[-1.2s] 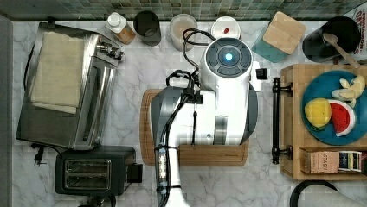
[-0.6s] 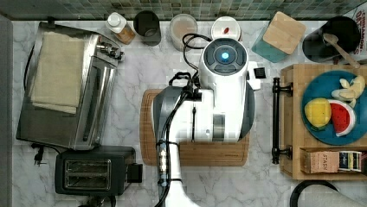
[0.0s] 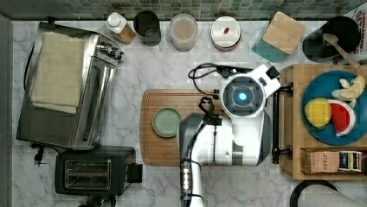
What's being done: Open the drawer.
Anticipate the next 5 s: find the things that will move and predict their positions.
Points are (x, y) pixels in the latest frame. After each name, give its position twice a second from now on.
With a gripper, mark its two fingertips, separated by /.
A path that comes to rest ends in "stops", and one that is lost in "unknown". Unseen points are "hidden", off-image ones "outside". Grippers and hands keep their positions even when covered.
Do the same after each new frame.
wooden drawer with black handle: (325, 121) (325, 121) (325, 121) (325, 121) (325, 121) (325, 121) (325, 121) (324, 121) (315, 121) (293, 121) (272, 121)
gripper: (256, 101)/(227, 96) (285, 118)/(256, 113) (299, 123)/(271, 118) (294, 120)/(266, 116) (293, 111)/(265, 109) (283, 114)/(258, 112) (282, 119)/(258, 118) (283, 116)/(258, 115) (275, 116)/(251, 111) (245, 114)/(222, 110) (220, 114)/(197, 114)

